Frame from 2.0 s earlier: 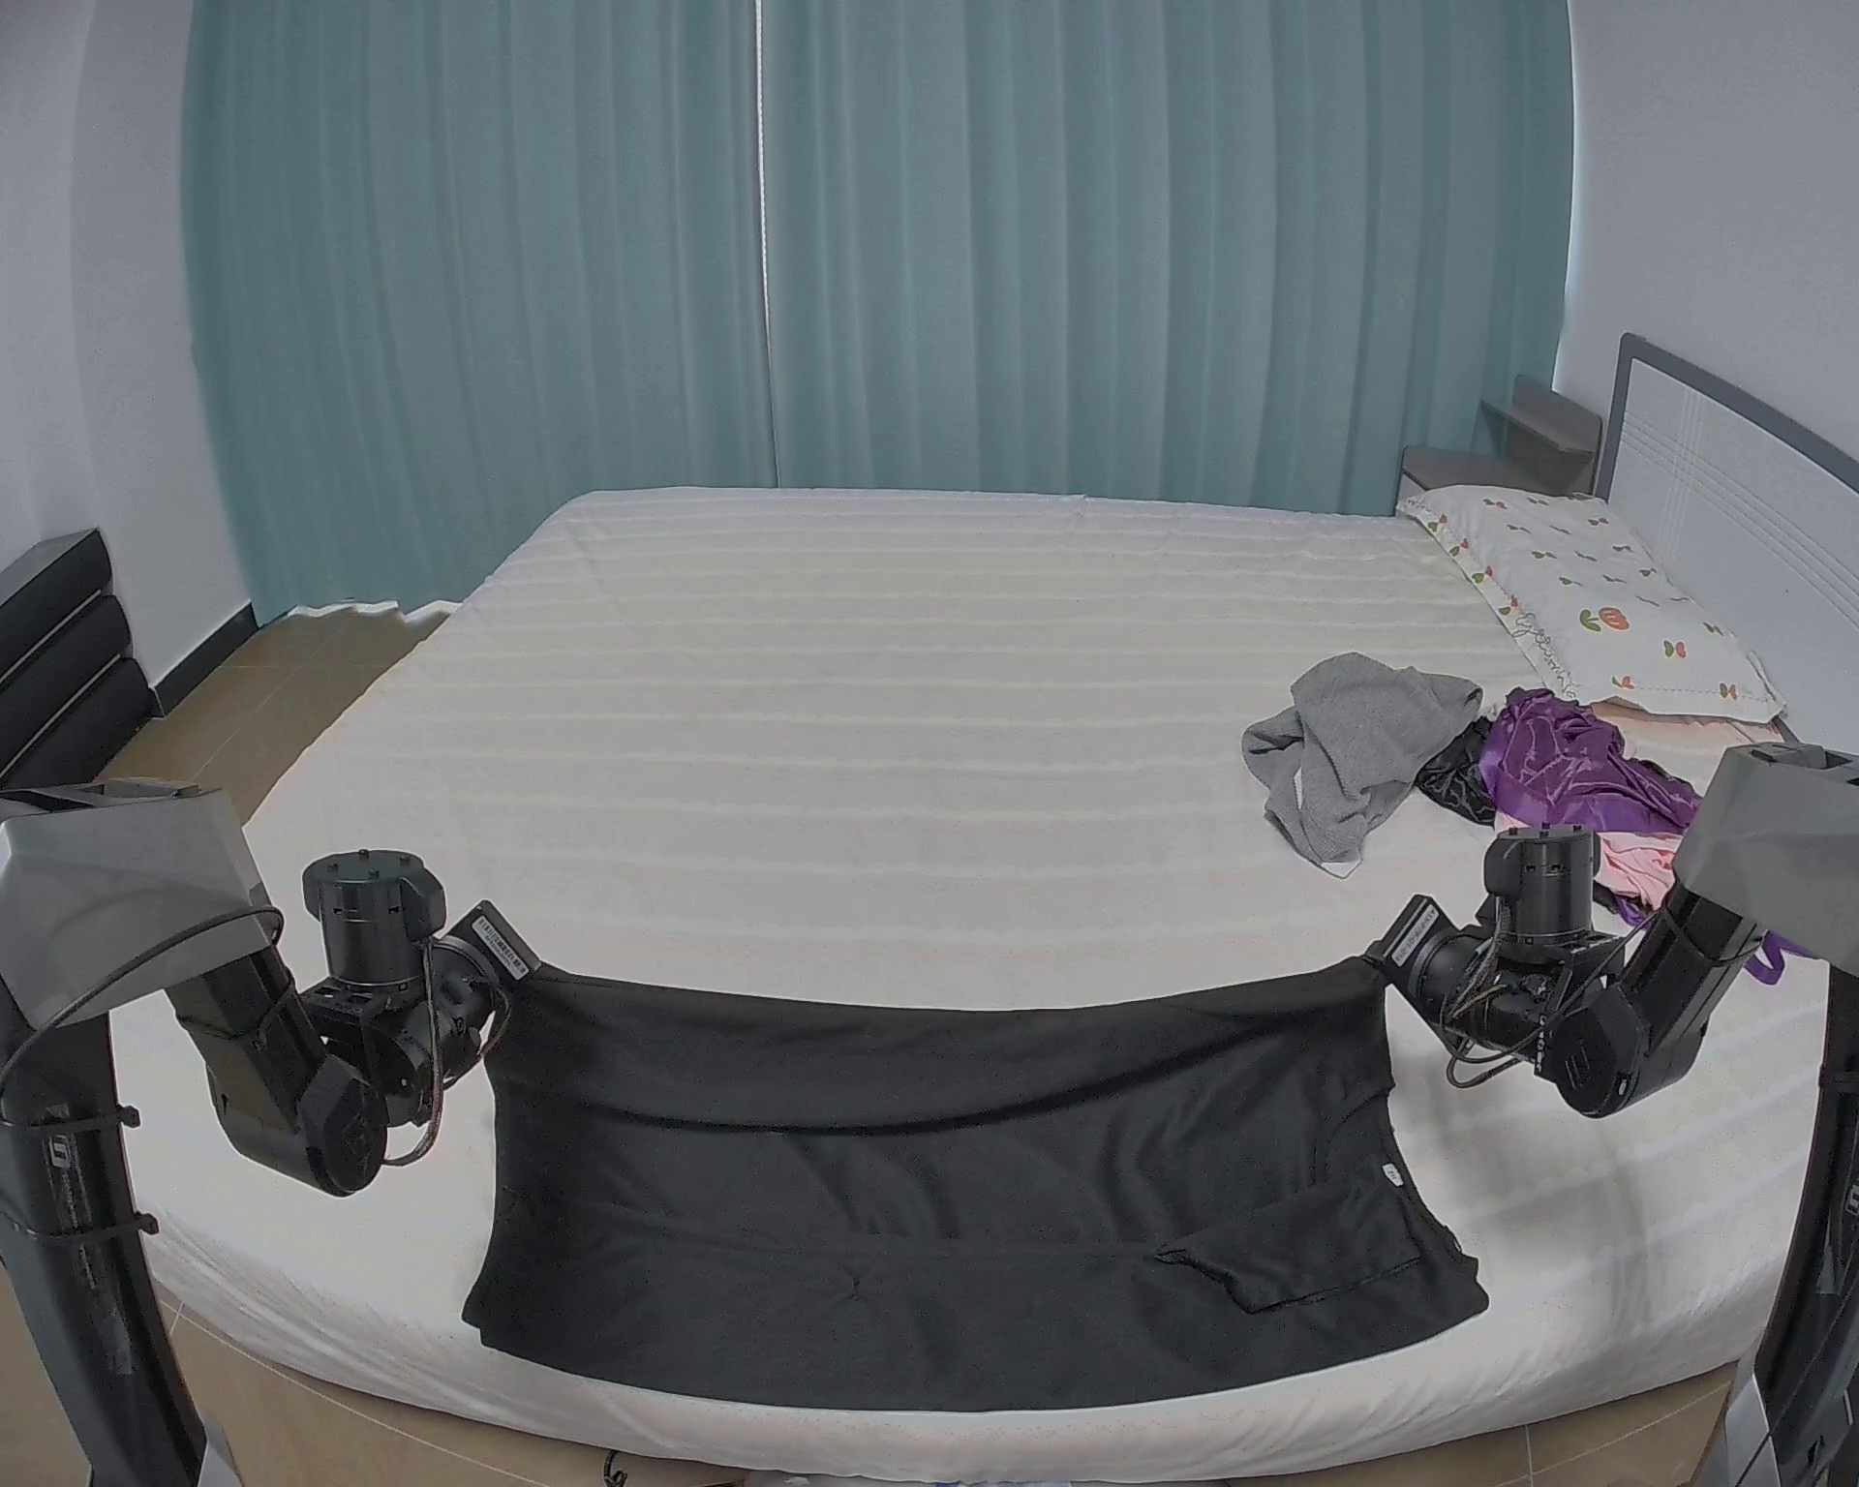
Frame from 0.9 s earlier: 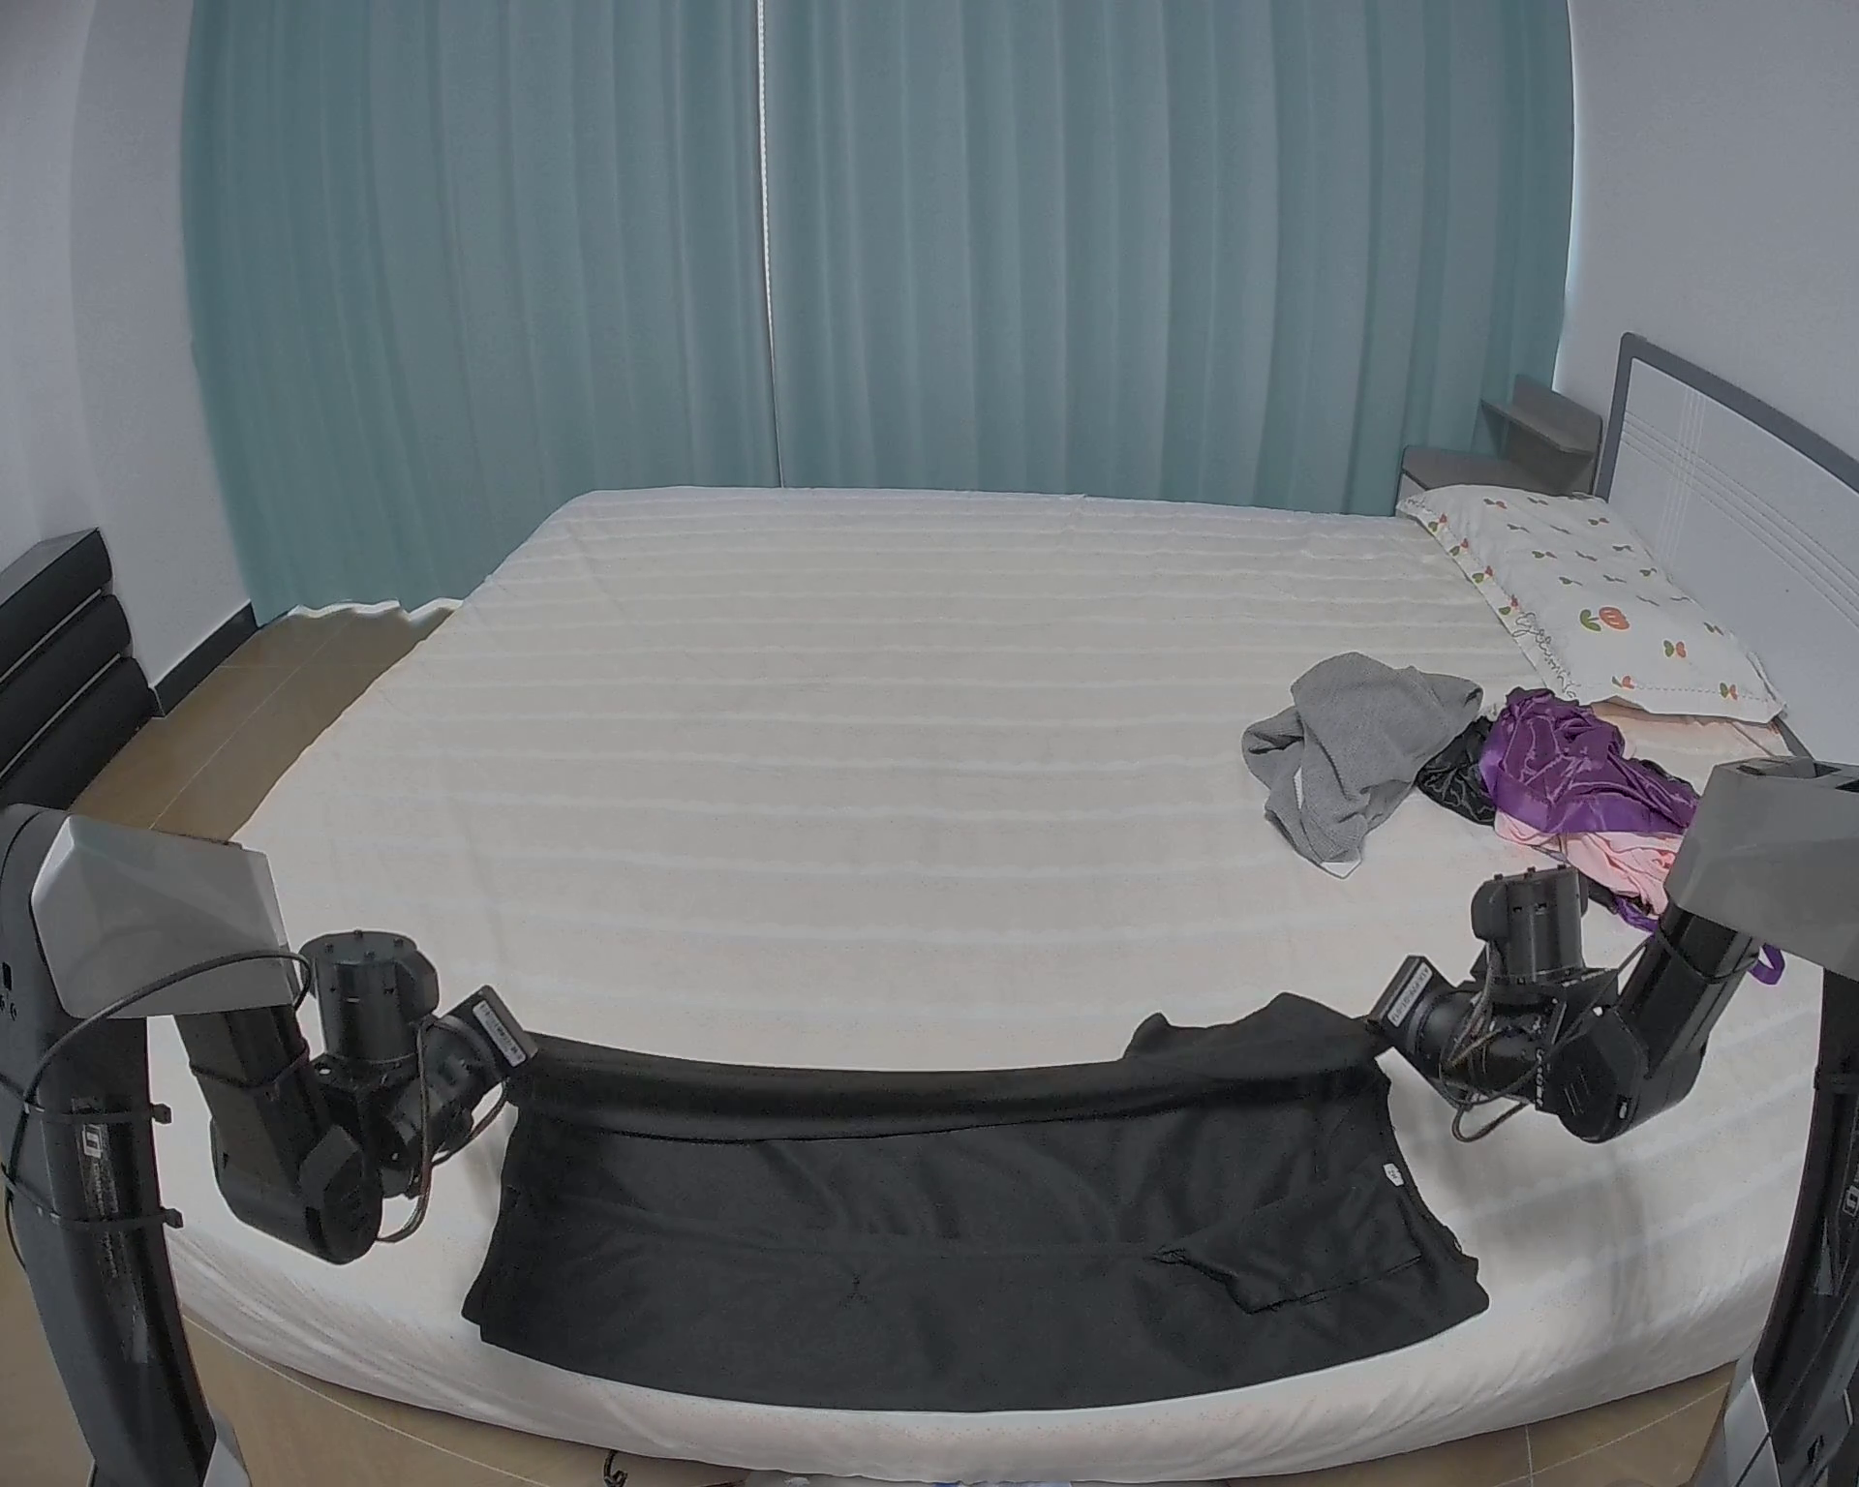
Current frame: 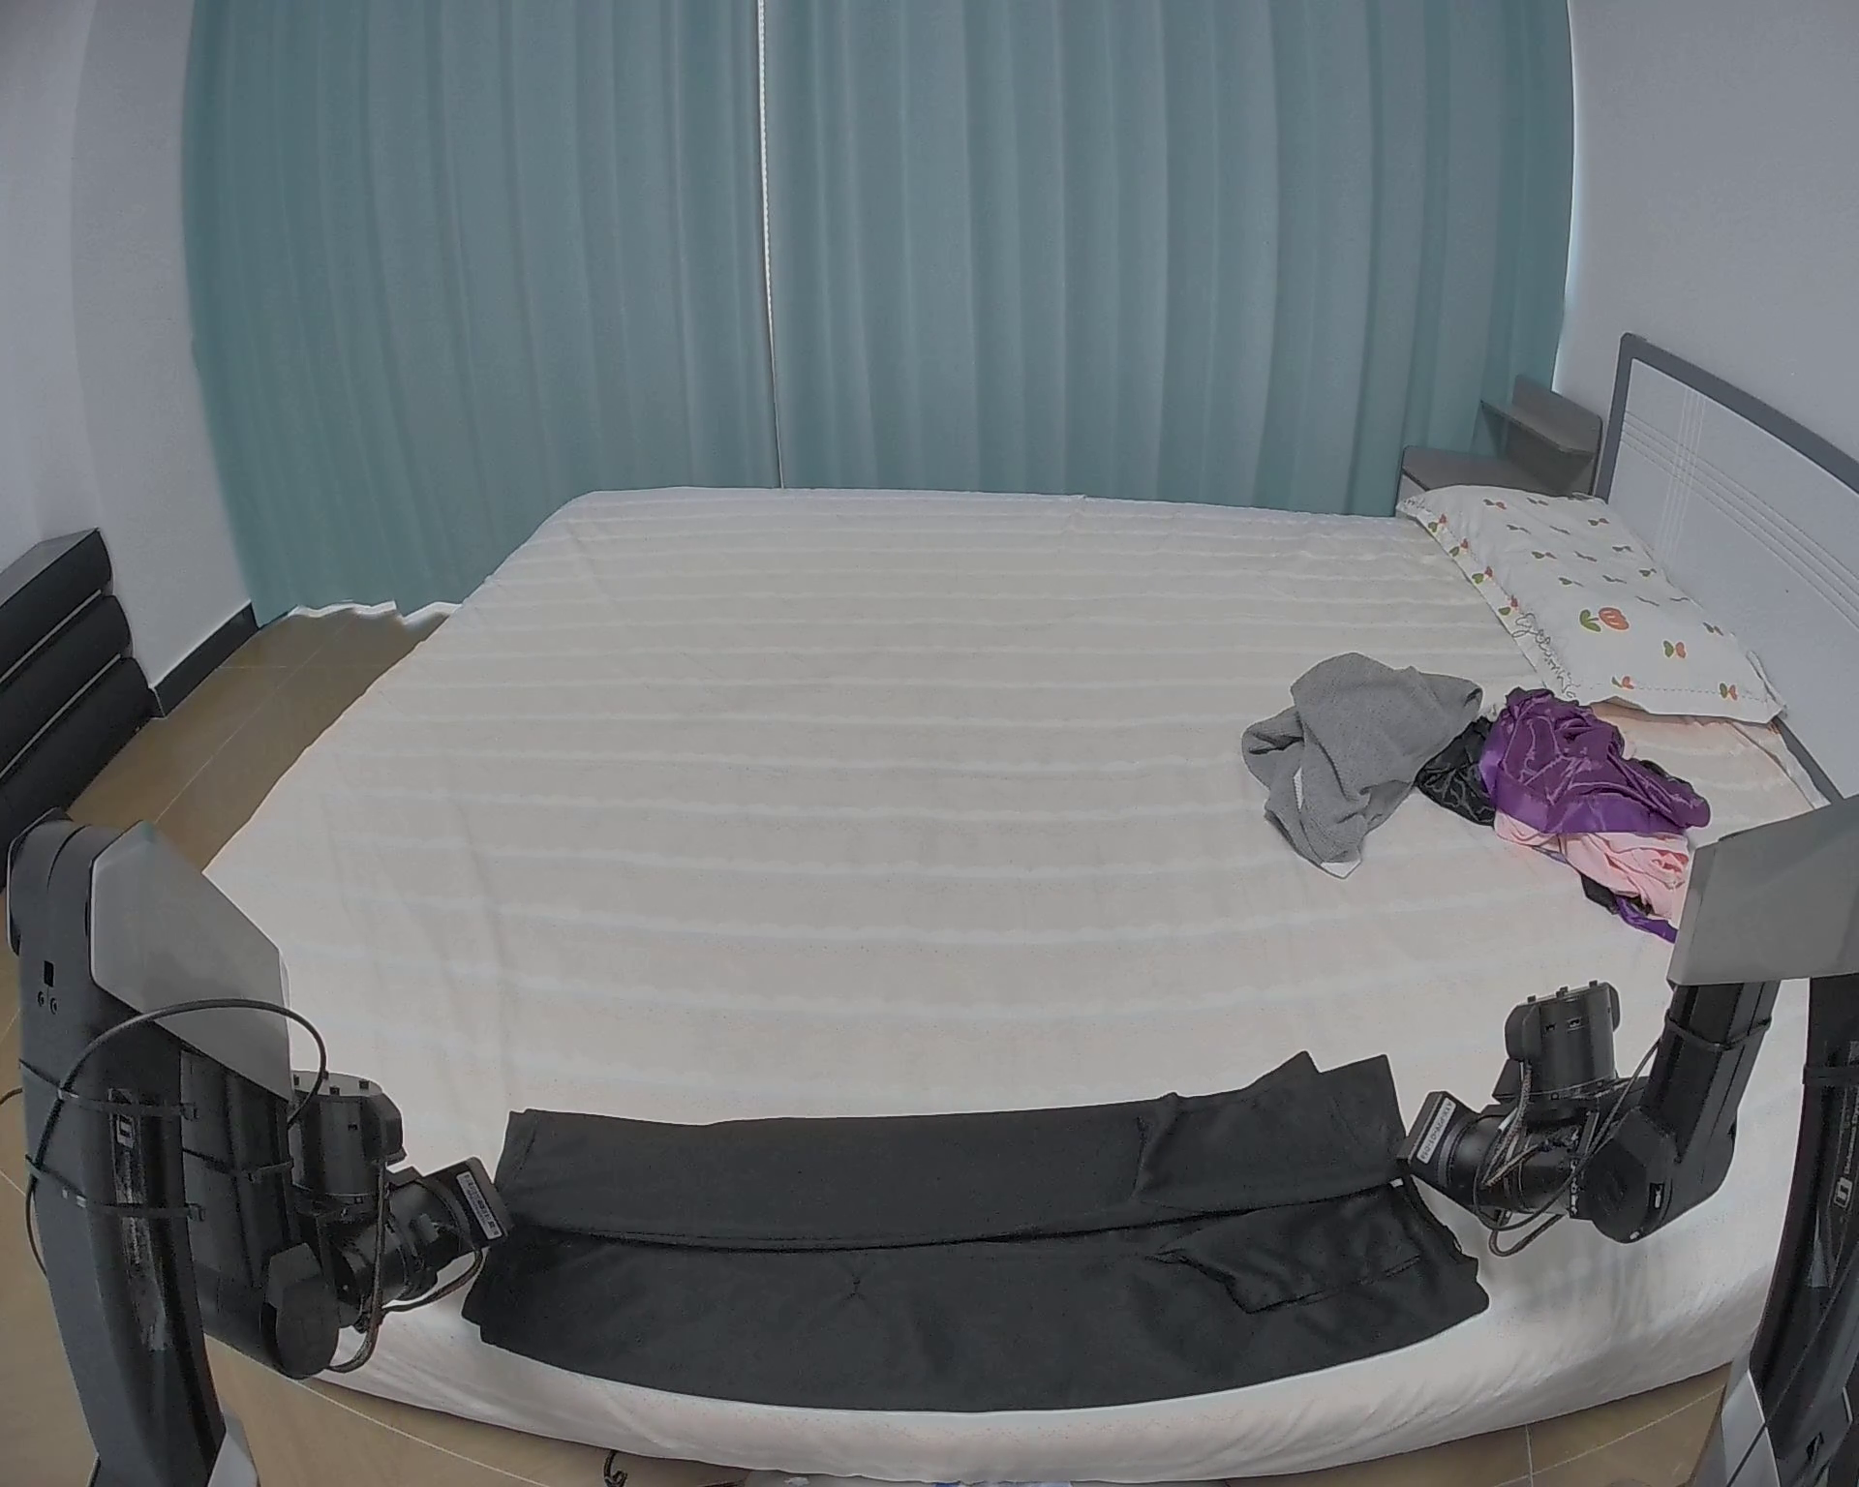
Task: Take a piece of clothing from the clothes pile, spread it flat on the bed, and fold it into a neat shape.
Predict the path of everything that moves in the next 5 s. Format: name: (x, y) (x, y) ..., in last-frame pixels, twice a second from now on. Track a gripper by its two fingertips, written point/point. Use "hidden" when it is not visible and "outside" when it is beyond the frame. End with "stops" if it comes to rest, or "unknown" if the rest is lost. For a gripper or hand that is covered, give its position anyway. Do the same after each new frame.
black garment: (979, 1246) (979, 1246) (979, 1246) (979, 1246) (979, 1246) (977, 1244) (975, 1239) (973, 1235) (973, 1237) (973, 1220) (973, 1153)
robot's left gripper: (479, 1190)/(485, 1188) (429, 1188)/(528, 1146) (469, 1112)/(559, 1062) (528, 1102)/(551, 1090) (527, 1081)/(531, 1078) (526, 1081)/(531, 1078) (521, 1056)/(526, 1053) (520, 1047)/(524, 1044) (452, 1111)/(537, 1052) (445, 1179)/(526, 1106) (461, 1199)/(547, 1135)
robot's right gripper: (1399, 1155)/(1404, 1158) (1367, 1098)/(1448, 1155) (1360, 1010)/(1427, 1081) (1366, 1015)/(1428, 1087) (1352, 1038)/(1411, 1084) (1387, 1058)/(1391, 1061) (1396, 1044)/(1400, 1048) (1399, 1045)/(1403, 1049) (1364, 996)/(1433, 1066) (1360, 1037)/(1421, 1118) (1377, 1071)/(1433, 1154)

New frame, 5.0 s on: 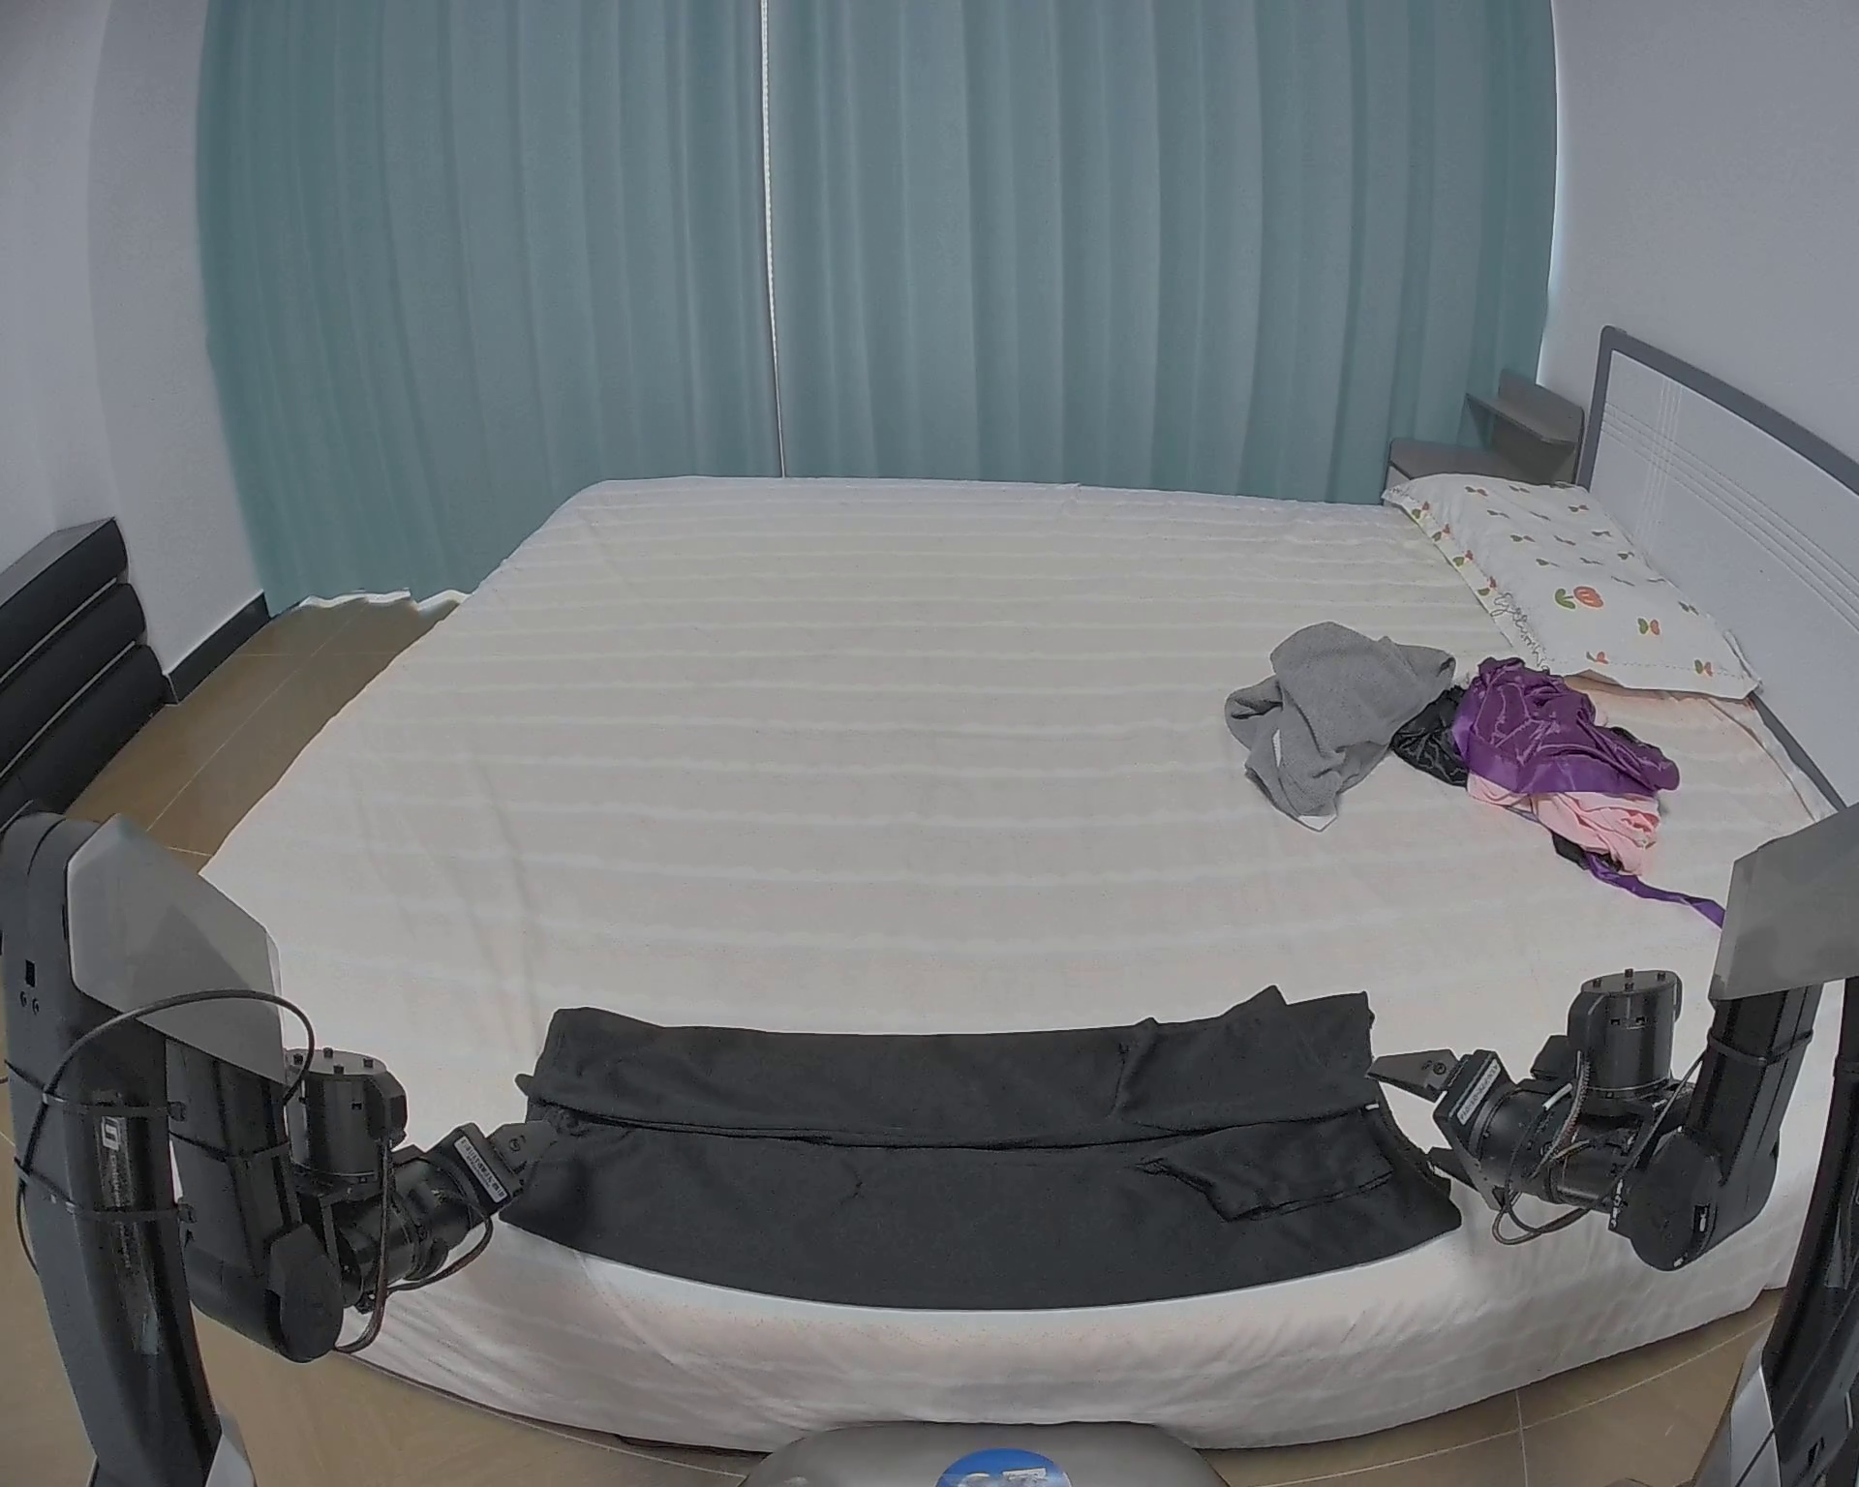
black garment: (973, 1153) (970, 1147) (967, 1147) (968, 1174) (970, 1201) (970, 1222) stops
robot's left gripper: (461, 1199)/(547, 1135) (483, 1188)/(542, 1152) (487, 1208)/(492, 1205) (444, 1218)/(531, 1159) (434, 1168)/(511, 1092) (481, 1130)/(557, 1061) (512, 1080)/(599, 1026) (514, 1087)/(599, 1045) (524, 1066)/(529, 1063) (505, 1070)/(537, 1048) (493, 1106)/(575, 1050)
robot's right gripper: (1377, 1071)/(1433, 1154) (1374, 1080)/(1431, 1162) (1373, 1090)/(1430, 1170) (1372, 1091)/(1430, 1172) (1372, 1090)/(1429, 1171) (1370, 1091)/(1428, 1171) (1370, 1092)/(1428, 1172) (1364, 1097)/(1423, 1177) stops

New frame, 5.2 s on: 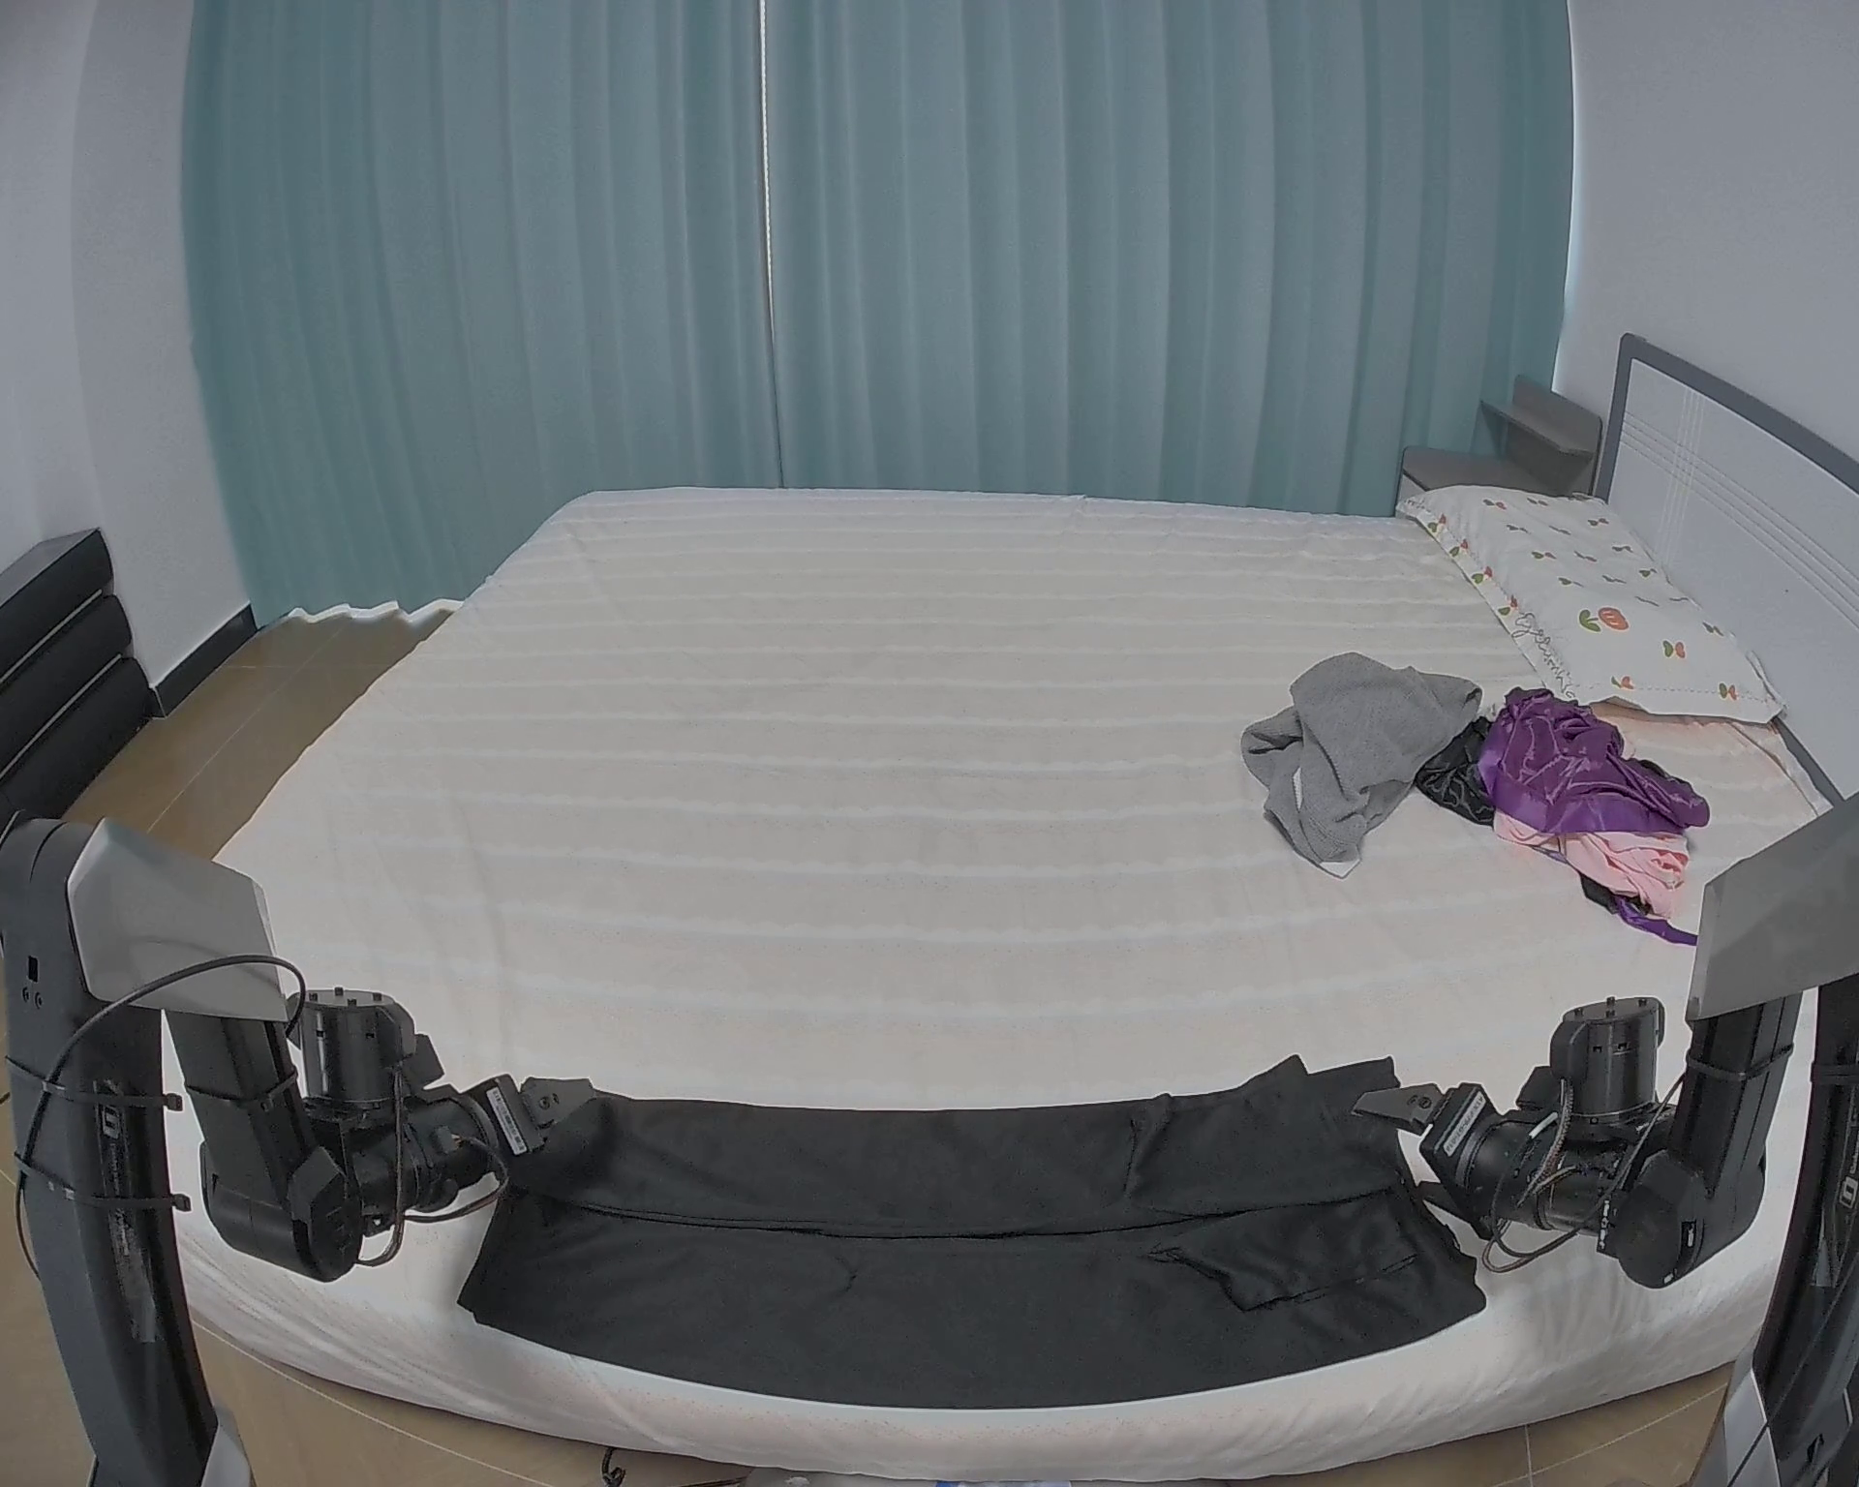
black garment: (970, 1237) (970, 1237) (970, 1237) (970, 1237) (970, 1237) (970, 1237) (970, 1237) (970, 1220) (970, 1204) stops
robot's left gripper: (496, 1131)/(586, 1090) (497, 1178)/(595, 1159) (538, 1182)/(565, 1178) (546, 1167)/(553, 1166) (546, 1162)/(554, 1161) (515, 1172)/(589, 1156) (494, 1147)/(583, 1108) (487, 1125)/(574, 1084) stops
robot's right gripper: (1363, 1107)/(1422, 1187) (1363, 1109)/(1422, 1188) (1362, 1111)/(1422, 1190) (1382, 1071)/(1434, 1155) (1385, 1073)/(1436, 1157) (1342, 1086)/(1402, 1166) (1292, 1186)/(1371, 1256) (1284, 1207)/(1360, 1280) (1276, 1166)/(1348, 1242) (1275, 1161)/(1353, 1231) (1299, 1190)/(1326, 1212)

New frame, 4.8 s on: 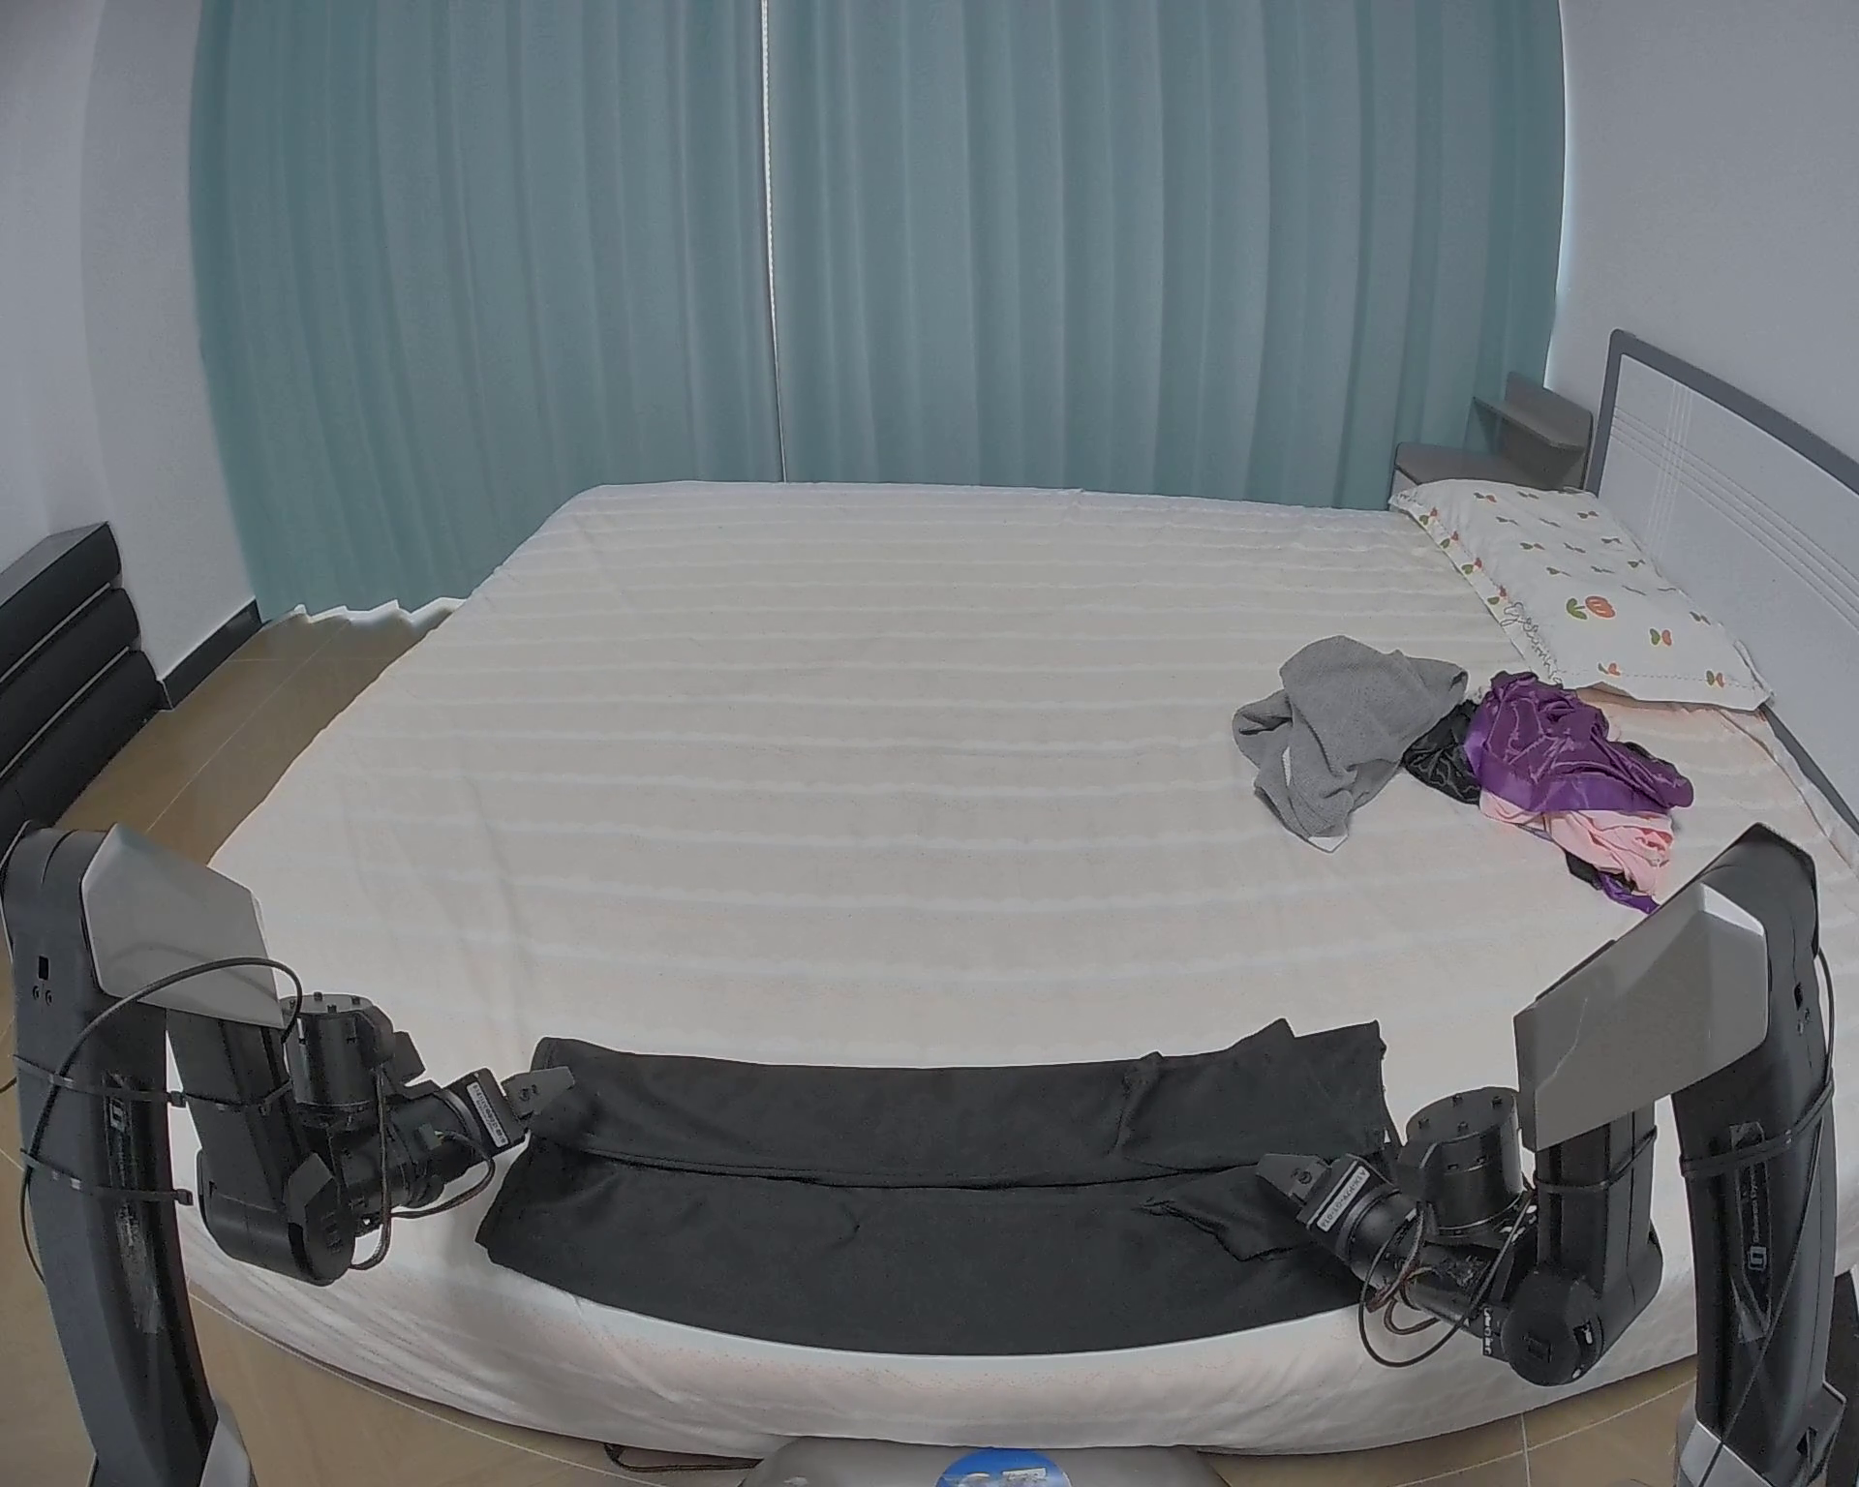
robot's right gripper: (1270, 1164)/(1347, 1229) (1322, 1191)/(1327, 1195) (1331, 1196)/(1335, 1200) (1316, 1236)/(1341, 1253) (1325, 1196)/(1414, 1250) (1340, 1165)/(1419, 1225) (1312, 1159)/(1393, 1215) (1354, 1150)/(1439, 1201) (1310, 1215)/(1400, 1253) (1299, 1205)/(1387, 1245) (1313, 1192)/(1399, 1234)

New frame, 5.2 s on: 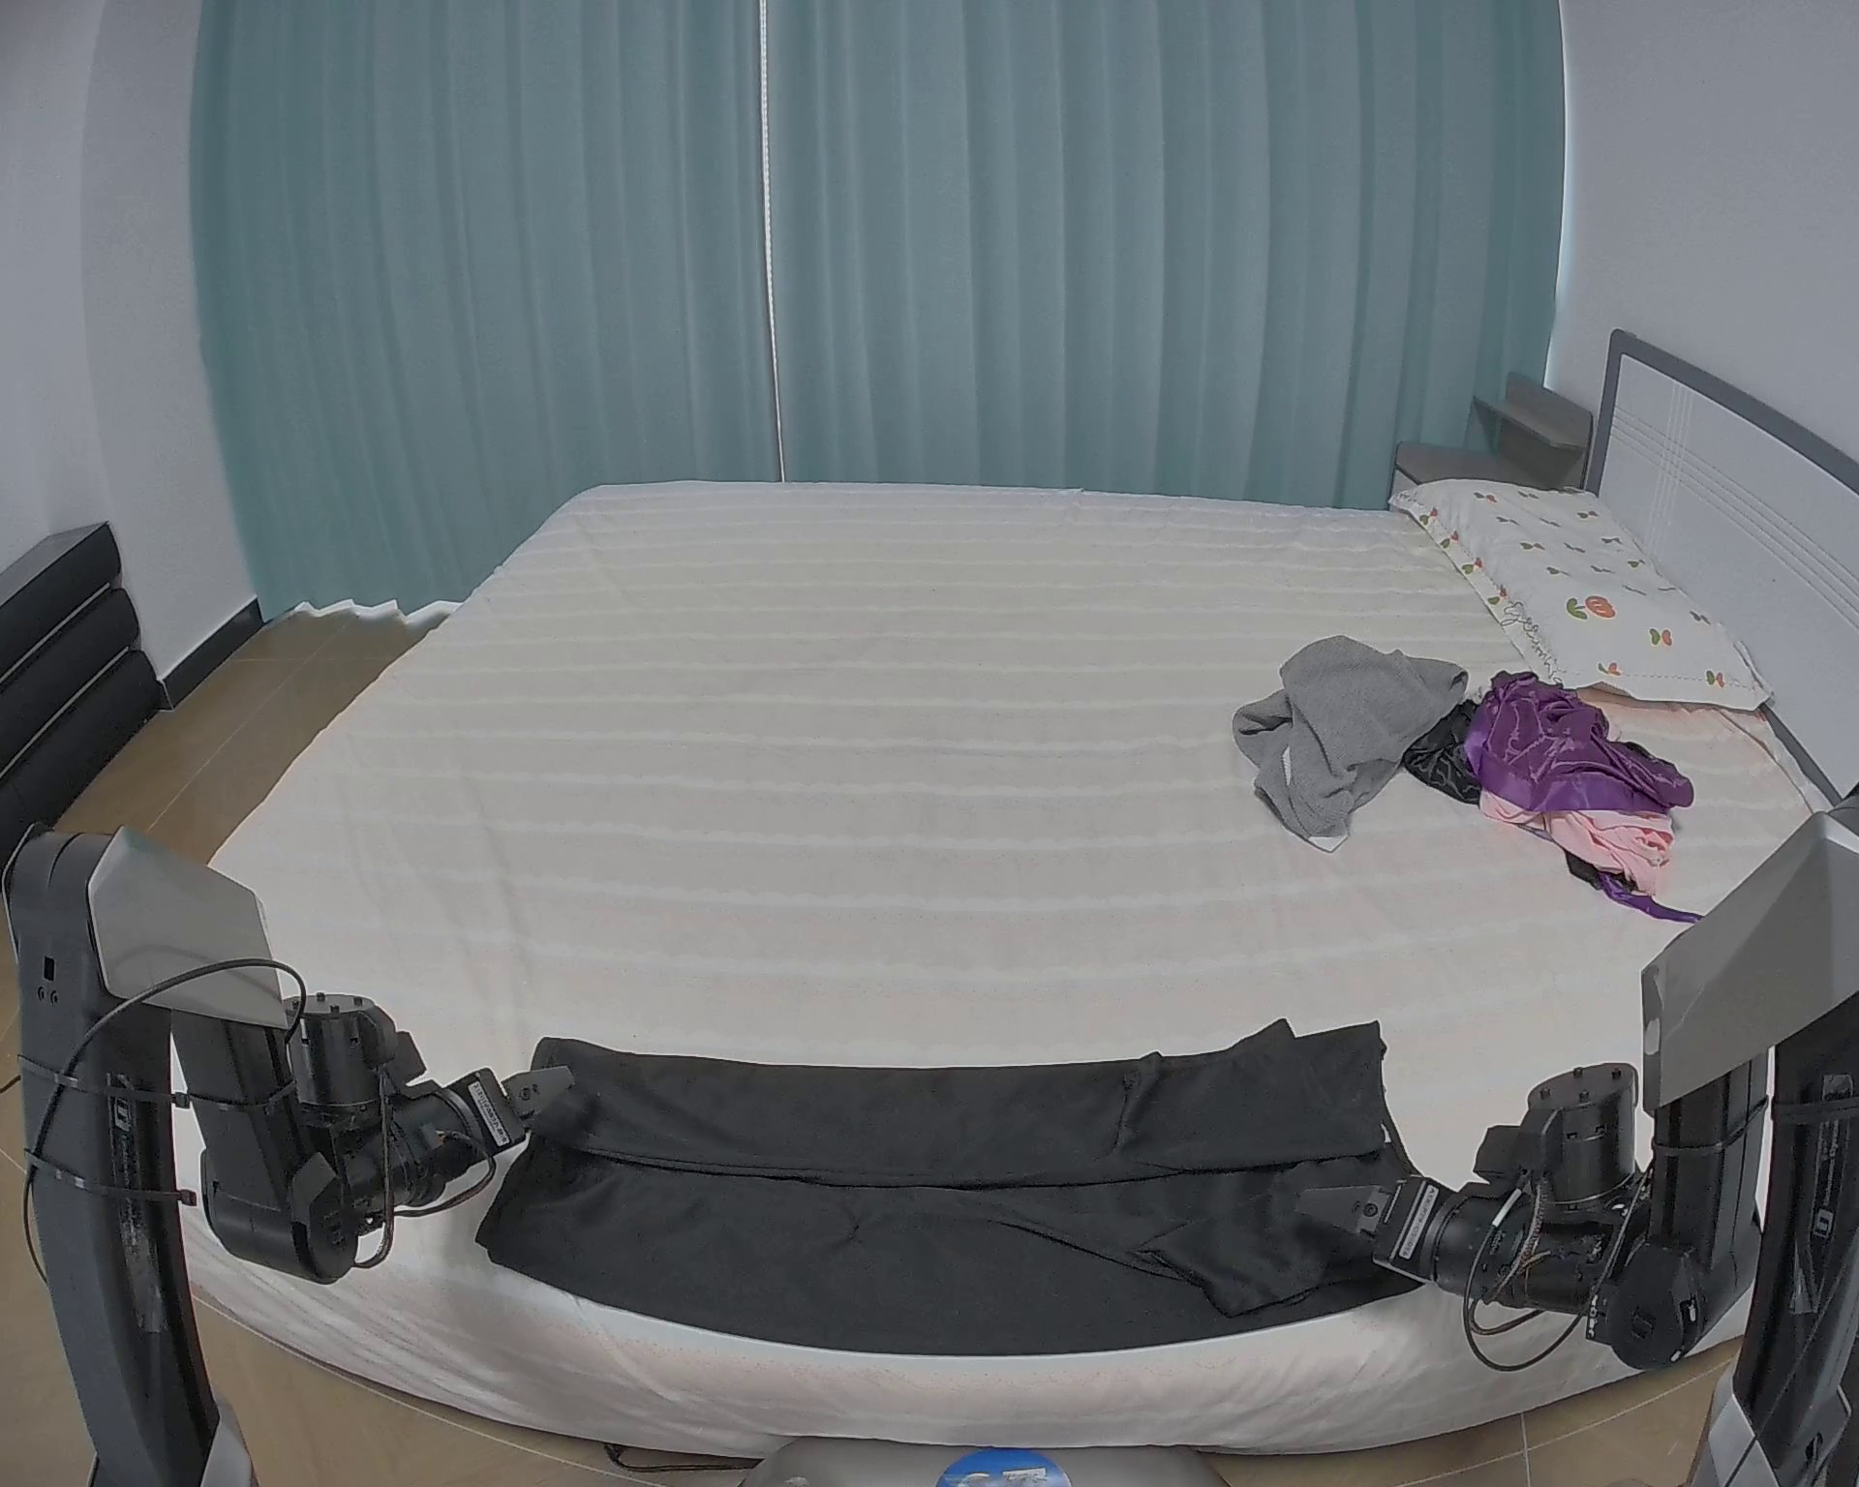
robot's right gripper: (1307, 1201)/(1393, 1241) (1328, 1196)/(1414, 1238) (1313, 1209)/(1401, 1247) (1309, 1189)/(1395, 1230) (1309, 1193)/(1397, 1229) (1304, 1207)/(1395, 1241) (1336, 1174)/(1420, 1214) (1301, 1167)/(1385, 1206) (1246, 1134)/(1331, 1172) (1232, 1122)/(1318, 1159) (1232, 1174)/(1318, 1211)

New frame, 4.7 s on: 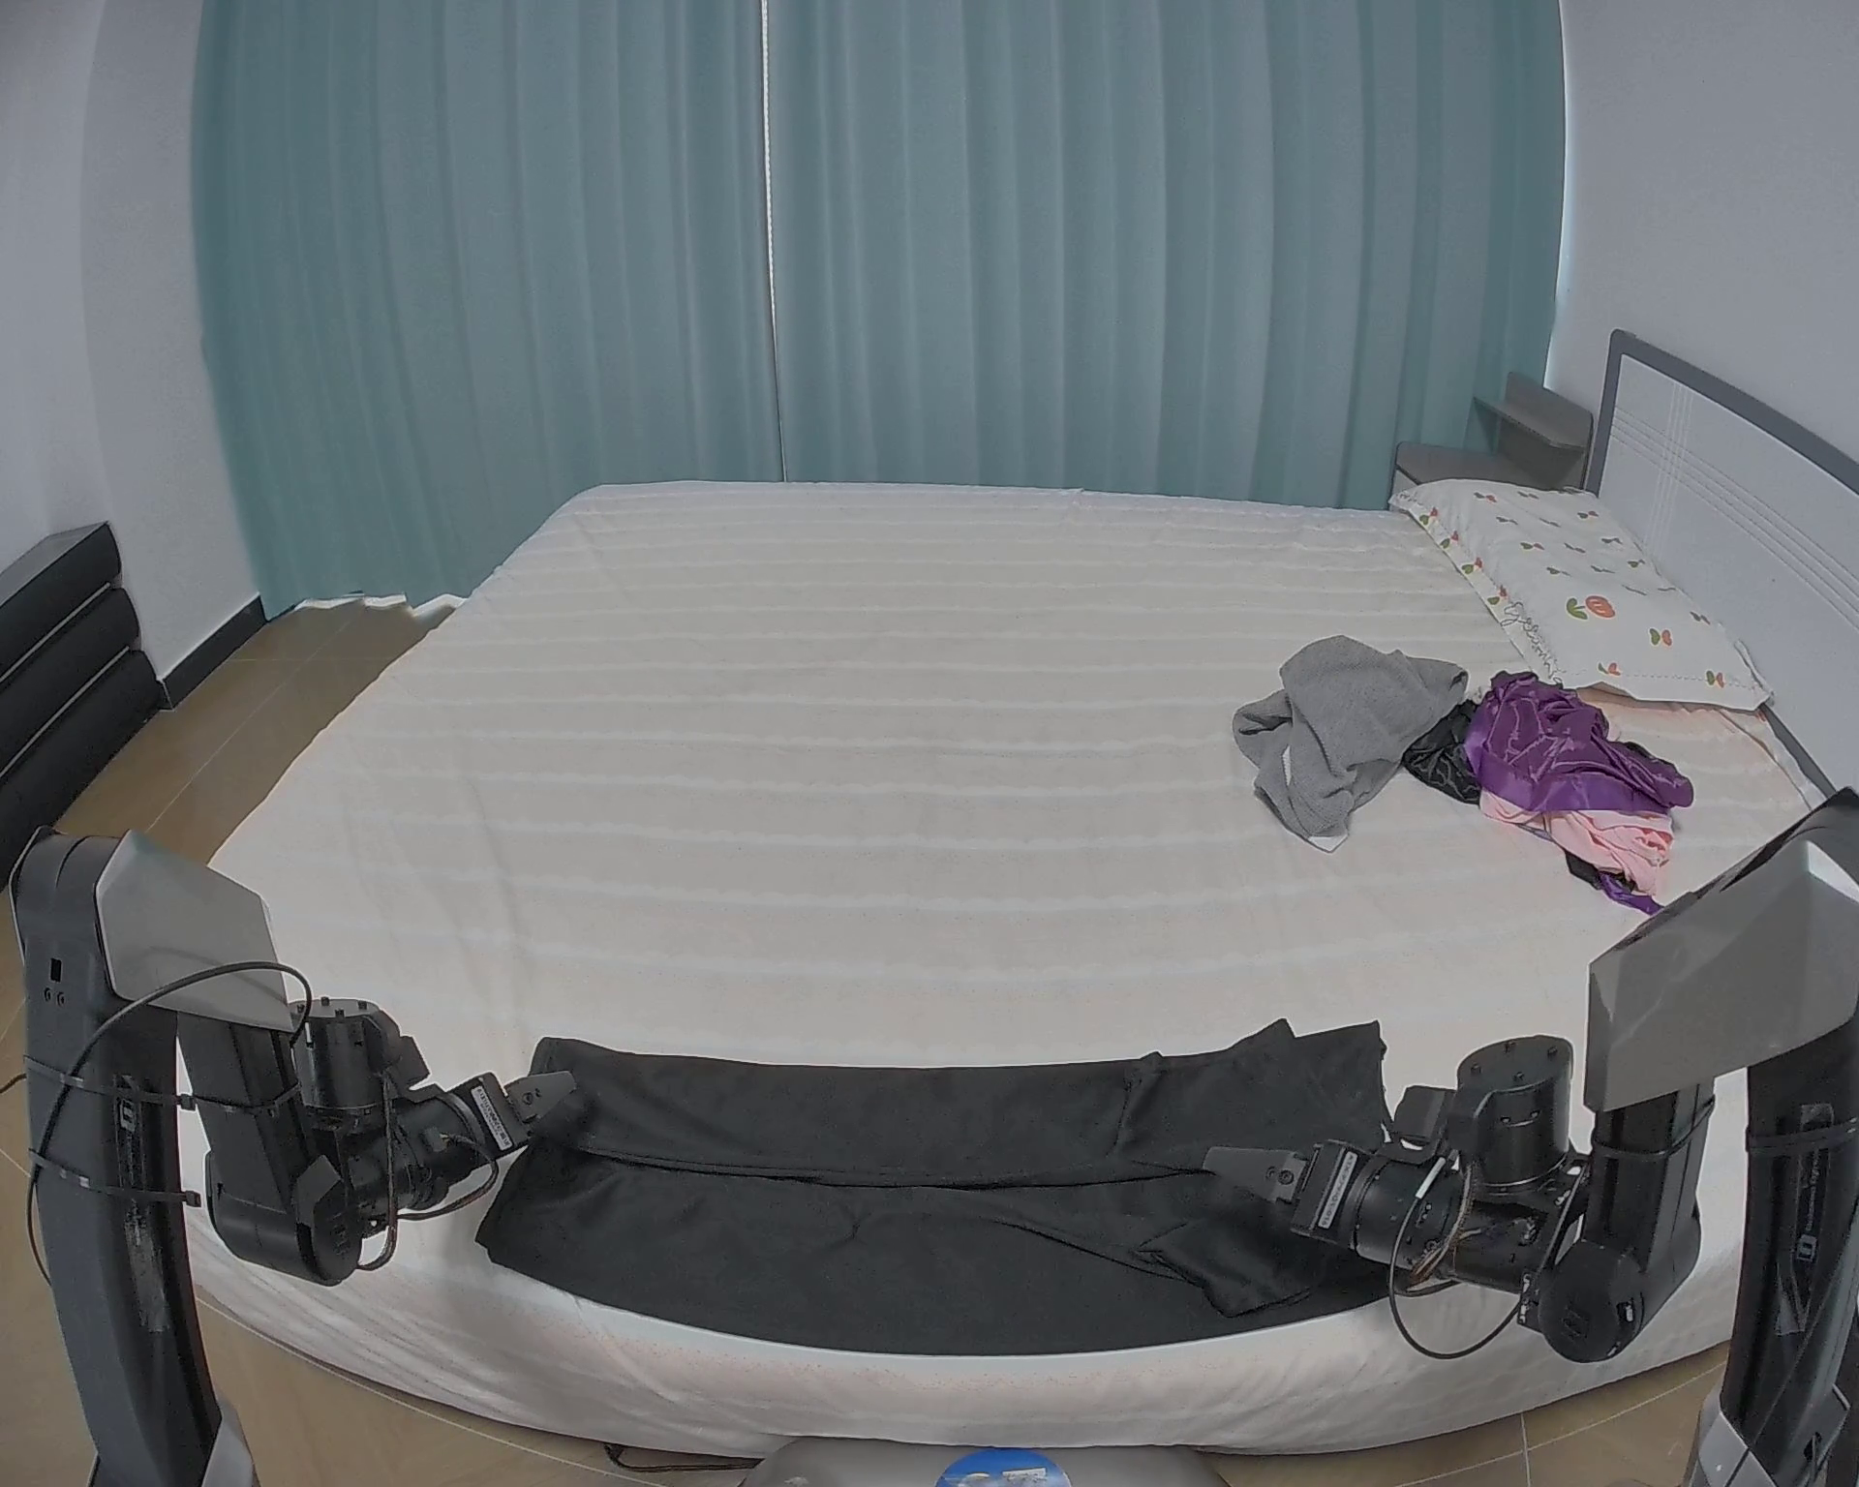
black garment: (970, 1194) (970, 1194) (970, 1194) (970, 1194) (970, 1194) (971, 1193) (972, 1190) (974, 1170) (957, 1150) (910, 1151) (846, 1154)
robot's left gripper: (481, 1124)/(567, 1082) (479, 1117)/(563, 1074) (492, 1111)/(576, 1059) (532, 1111)/(635, 1087) (523, 1121)/(628, 1101) (572, 1126)/(591, 1123) (567, 1120)/(576, 1118) (571, 1098)/(579, 1095) (596, 1063)/(605, 1059) (612, 1040)/(621, 1037) (639, 1030)/(649, 1027)
robot's right gripper: (1216, 1156)/(1304, 1189) (1239, 1161)/(1319, 1209) (1311, 1065)/(1374, 1134) (1318, 1094)/(1381, 1162) (1319, 1109)/(1383, 1177) (1319, 1114)/(1384, 1181) (1353, 1091)/(1410, 1164) stops

